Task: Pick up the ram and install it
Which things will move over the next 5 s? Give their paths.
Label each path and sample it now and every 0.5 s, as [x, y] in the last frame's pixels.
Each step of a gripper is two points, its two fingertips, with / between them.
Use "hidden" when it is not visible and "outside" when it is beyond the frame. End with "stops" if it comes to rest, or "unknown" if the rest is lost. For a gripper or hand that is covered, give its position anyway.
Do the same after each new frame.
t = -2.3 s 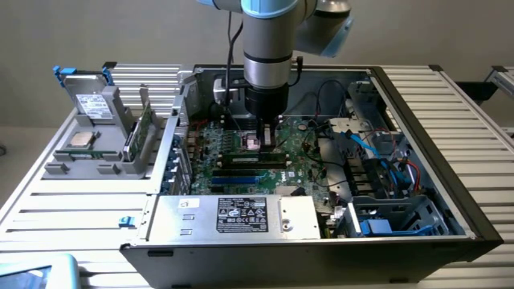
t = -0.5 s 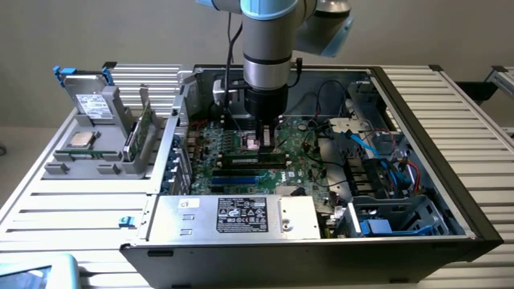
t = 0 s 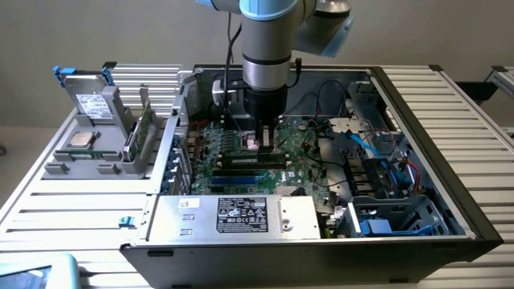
gripper: [263, 157]/[263, 158] [263, 157]/[263, 158] [263, 158]/[263, 159] [263, 158]/[263, 159] [263, 155]/[263, 161] [266, 149]/[266, 155] [269, 144]/[270, 150] [273, 140]/[274, 146] stops

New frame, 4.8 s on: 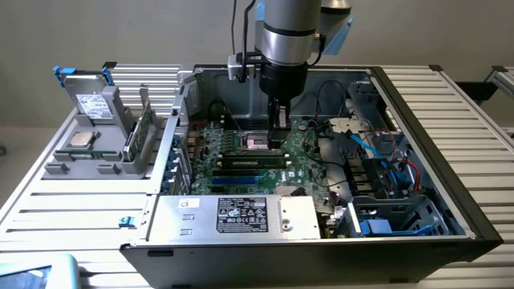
gripper: [273, 140]/[274, 146] [273, 143]/[273, 143] [272, 143]/[272, 144] [271, 146]/[271, 147] [271, 150]/[271, 150] [271, 153]/[271, 153] stops

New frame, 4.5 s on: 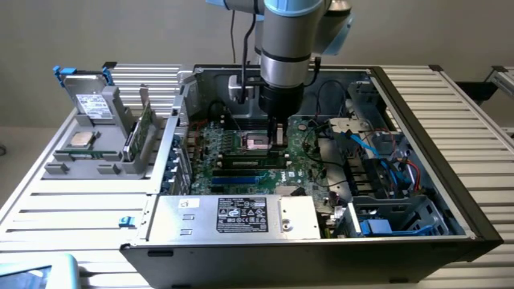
gripper: [273, 156]/[273, 156] [272, 156]/[272, 156] [272, 156]/[272, 157] [272, 158]/[272, 158] [272, 157]/[272, 157] [268, 152]/[268, 152] [261, 152]/[261, 152] [257, 153]/[257, 153] [252, 155]/[252, 155] stops

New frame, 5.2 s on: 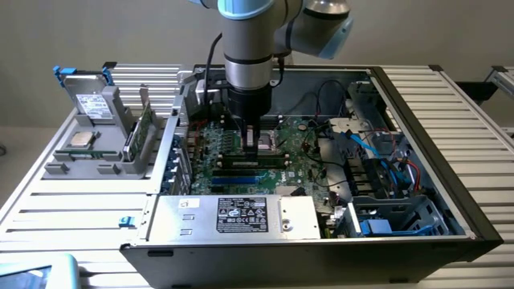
gripper: [252, 157]/[252, 157] [252, 157]/[252, 157] [252, 152]/[252, 152] [256, 149]/[256, 149] stops

